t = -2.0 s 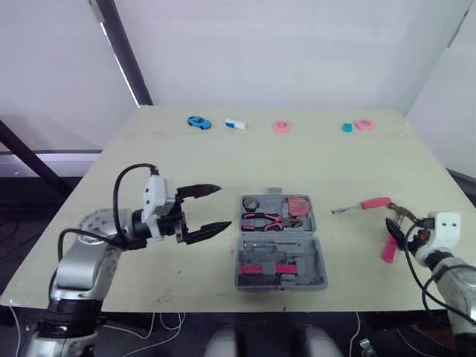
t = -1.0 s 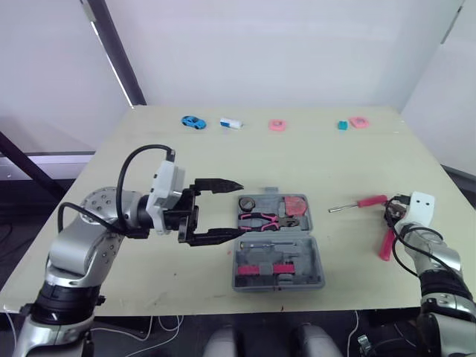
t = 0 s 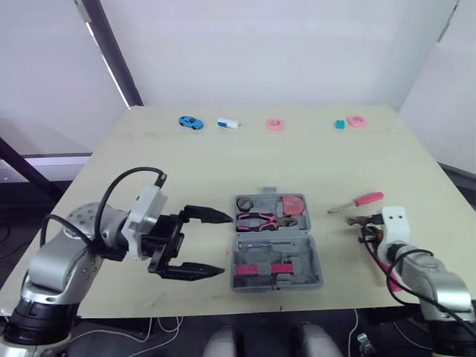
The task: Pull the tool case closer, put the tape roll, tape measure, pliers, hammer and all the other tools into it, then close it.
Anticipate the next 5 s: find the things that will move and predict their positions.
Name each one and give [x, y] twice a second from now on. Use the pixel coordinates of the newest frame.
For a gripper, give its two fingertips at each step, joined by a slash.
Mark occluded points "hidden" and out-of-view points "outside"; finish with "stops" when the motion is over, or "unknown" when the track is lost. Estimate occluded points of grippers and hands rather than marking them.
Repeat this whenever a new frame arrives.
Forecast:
pink-handled hammer: [379, 250] [368, 254] [357, 257] [357, 257] [357, 257] [357, 257] [357, 255] [353, 244] [351, 235] stops
left gripper: [234, 220]/[225, 271] [229, 222]/[221, 271] [224, 223]/[216, 272] [224, 219]/[222, 267] [224, 216]/[227, 261] [225, 217]/[229, 262] [226, 215]/[230, 260] [227, 215]/[231, 261] [230, 214]/[231, 260] stops
right gripper: [364, 230]/[370, 228] [354, 231]/[360, 229] [345, 232]/[350, 231] [342, 229]/[351, 228] [338, 225]/[351, 225] [338, 228]/[350, 226] [351, 232]/[356, 231] [358, 239]/[361, 236] [356, 248]/[359, 244] [350, 250]/[356, 246] [346, 250]/[353, 247]

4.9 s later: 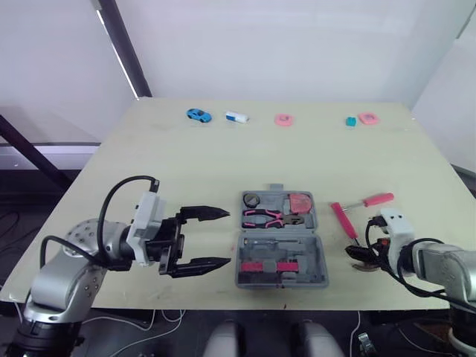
pink-handled hammer: [353, 237] [353, 237] [353, 237] [353, 237] [346, 232] [314, 246] [292, 254] [280, 255] stops
left gripper: [231, 214]/[231, 260] [234, 213]/[234, 259] [236, 211]/[236, 258] [237, 212]/[237, 258] [234, 219]/[230, 266] [212, 228]/[207, 274] [205, 232]/[200, 277] [205, 233]/[200, 278] [206, 234]/[201, 278] stops
right gripper: [345, 249]/[353, 245] [348, 249]/[357, 247] [351, 245]/[362, 242] [353, 243]/[358, 241] [351, 241]/[356, 237] [323, 251]/[324, 244] [303, 254]/[303, 248] [291, 256]/[292, 250] [284, 254]/[285, 249] [279, 253]/[280, 249] [274, 251]/[275, 248]

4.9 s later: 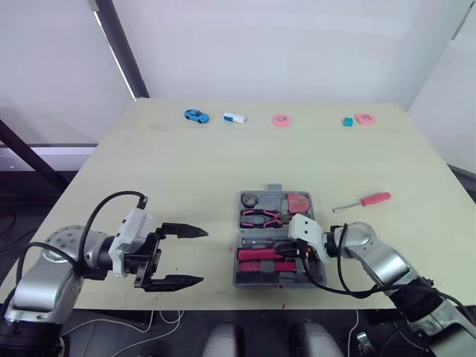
left gripper: [208, 234]/[204, 279] [209, 234]/[205, 278] [210, 234]/[208, 277] [210, 233]/[209, 276] [185, 227]/[197, 255] [156, 236]/[177, 254] [137, 245]/[160, 260] [170, 211]/[188, 236] [208, 193]/[219, 228] [217, 190]/[226, 228] [225, 187]/[234, 228]
right gripper: [274, 251]/[275, 248] [274, 251]/[275, 248] [280, 251]/[281, 248] [279, 251]/[280, 248] [342, 243]/[343, 240] [390, 252]/[408, 246] [416, 267]/[445, 258] [369, 231]/[396, 223] [350, 194]/[376, 194] [350, 197]/[372, 198] [350, 200]/[367, 203]

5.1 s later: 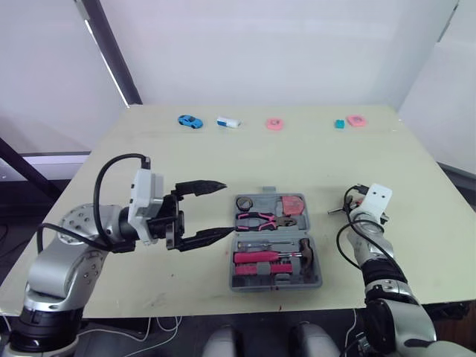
pink-handled screwdriver: [358, 204] [362, 208] [355, 209] [345, 243] [327, 248] [286, 269] [278, 273] [273, 278] stops
left gripper: [227, 186]/[235, 228] [228, 186]/[235, 229] [227, 196]/[233, 239] [226, 210]/[225, 257] [220, 224]/[214, 271] [210, 248]/[205, 298] [206, 248]/[200, 297] [205, 247]/[198, 296] [203, 244]/[198, 291] [196, 236]/[196, 277] [188, 227]/[194, 263]
right gripper: [350, 201]/[367, 204] [359, 204]/[367, 205] [350, 208]/[358, 205] [338, 248]/[346, 239] [319, 254]/[322, 242] [282, 275]/[283, 263] [270, 278]/[271, 268] [263, 282]/[264, 274] [262, 279]/[263, 275] [283, 262]/[284, 259] [304, 246]/[306, 243]

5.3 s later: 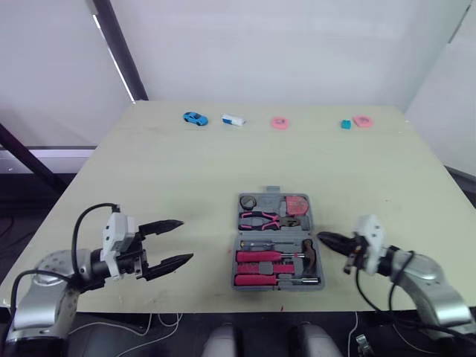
pink-handled hammer: [277, 256] [277, 256] [277, 256] [277, 256] [277, 256] [277, 256] [277, 256] [278, 259] [279, 266] [280, 272] [280, 272]
pink-handled screwdriver: [274, 280] [274, 280] [274, 280] [274, 280] [274, 280] [274, 280] [274, 280] [275, 283] [275, 292] [276, 299] [276, 299]
grey tool case: [277, 242] [277, 242] [277, 242] [277, 242] [277, 242] [277, 242] [277, 242] [278, 245] [278, 252] [279, 257] [279, 257]
left gripper: [184, 222]/[193, 254] [135, 242]/[152, 265] [158, 232]/[168, 247] [202, 234]/[204, 240] [224, 236]/[224, 238] [234, 235]/[234, 237] [239, 234]/[239, 236] [242, 235]/[241, 237] [243, 241]/[242, 244] [244, 246]/[243, 249] [237, 244]/[236, 246]
right gripper: [317, 236]/[318, 234] [384, 267]/[402, 254] [377, 256]/[392, 242] [335, 239]/[340, 234] [313, 235]/[314, 232] [308, 234]/[309, 232] [308, 234]/[309, 232] [309, 237]/[309, 235] [311, 244]/[311, 242] [312, 250]/[313, 248] [318, 247]/[320, 244]

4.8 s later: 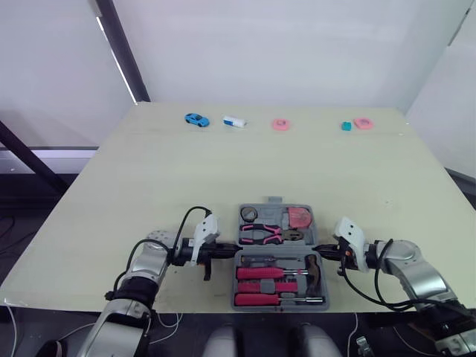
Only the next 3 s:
left gripper: [242, 247]/[242, 249] [228, 240]/[227, 242] [234, 250]/[234, 252] [245, 264]/[245, 267] [256, 278]/[256, 281] [235, 276]/[235, 279] [219, 274]/[219, 277]
right gripper: [312, 250]/[312, 248] [328, 244]/[330, 239] [320, 234]/[322, 229] [306, 223]/[308, 220] [292, 212]/[293, 210] [307, 220]/[301, 213] [320, 226]/[307, 216]

